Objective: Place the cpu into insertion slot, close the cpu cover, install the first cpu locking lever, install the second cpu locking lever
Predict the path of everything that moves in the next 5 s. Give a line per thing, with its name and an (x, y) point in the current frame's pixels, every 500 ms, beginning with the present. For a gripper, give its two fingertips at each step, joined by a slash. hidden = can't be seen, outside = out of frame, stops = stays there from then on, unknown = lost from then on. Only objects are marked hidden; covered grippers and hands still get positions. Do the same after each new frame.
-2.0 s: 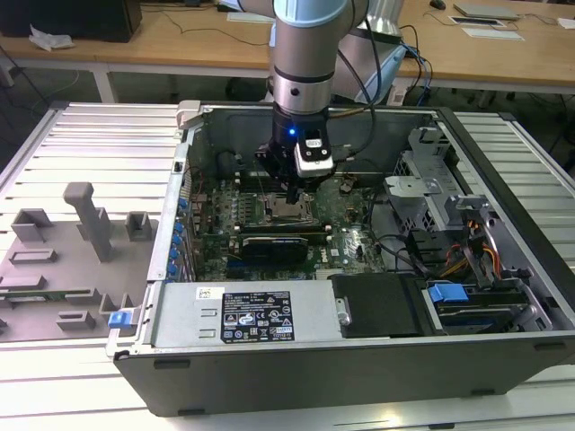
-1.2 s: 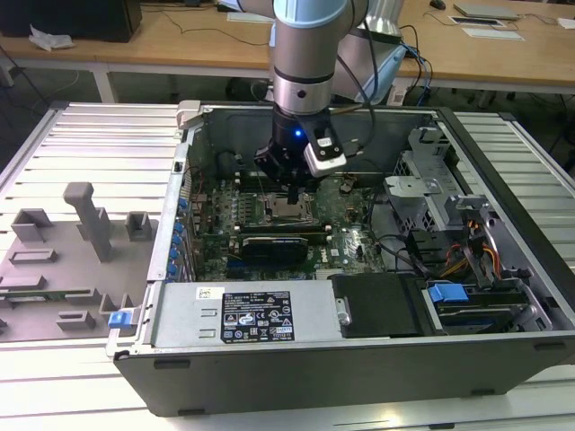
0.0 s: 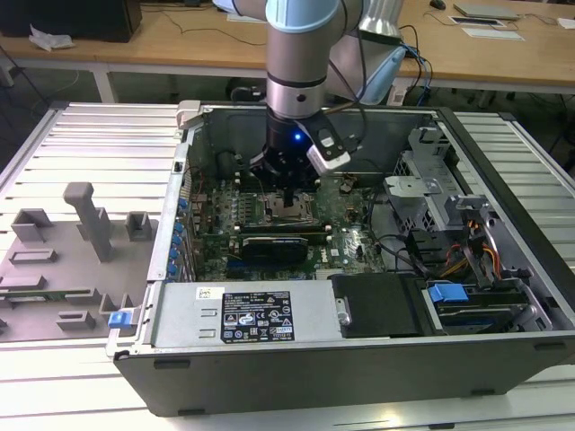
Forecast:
gripper: (289, 204)/(289, 204) (284, 205)/(284, 205) (278, 205)/(278, 205) (274, 206)/(274, 206) (272, 208)/(272, 209) (272, 210)/(272, 210) (273, 210)/(273, 210) (275, 210)/(275, 210) (275, 208)/(275, 208) (281, 207)/(281, 207) (291, 204)/(290, 204)

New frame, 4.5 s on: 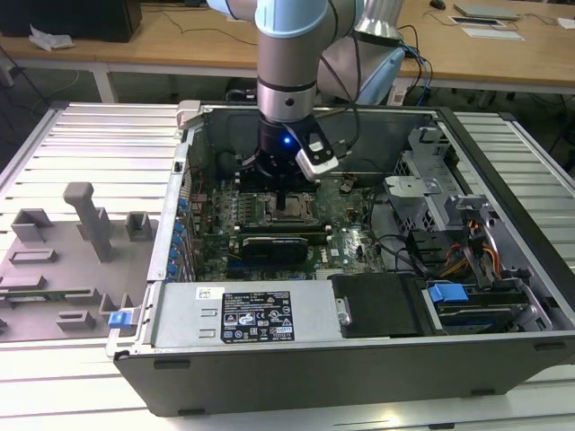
gripper: (281, 207)/(281, 207) (291, 204)/(290, 204) (291, 197)/(291, 197) (291, 195)/(291, 195) (291, 195)/(291, 195) (291, 195)/(291, 195) (291, 195)/(291, 195) (292, 191)/(291, 191) (292, 186)/(292, 186) (293, 180)/(293, 180) (288, 180)/(288, 180)

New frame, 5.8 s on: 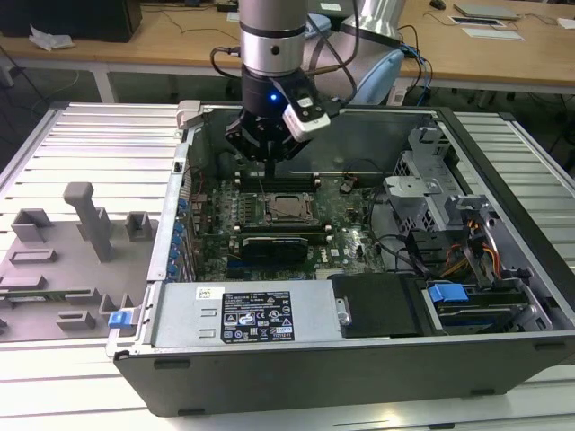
metal cpu locking lever: (261, 181) (261, 181) (261, 181) (261, 181) (261, 181) (261, 181) (266, 181) (279, 186) stops
gripper: (270, 180)/(269, 180) (259, 178)/(259, 178) (249, 170)/(249, 170) (247, 166)/(247, 166) (247, 169)/(247, 169) (249, 169)/(249, 169) (260, 170)/(260, 170) (280, 170)/(280, 170) (288, 170)/(287, 170) stops

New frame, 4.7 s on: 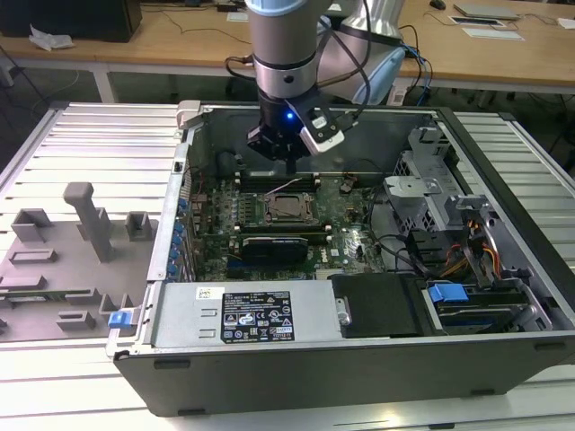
gripper: (292, 172)/(291, 172) (290, 175)/(290, 175) (290, 179)/(289, 179) (290, 182)/(290, 183) stops

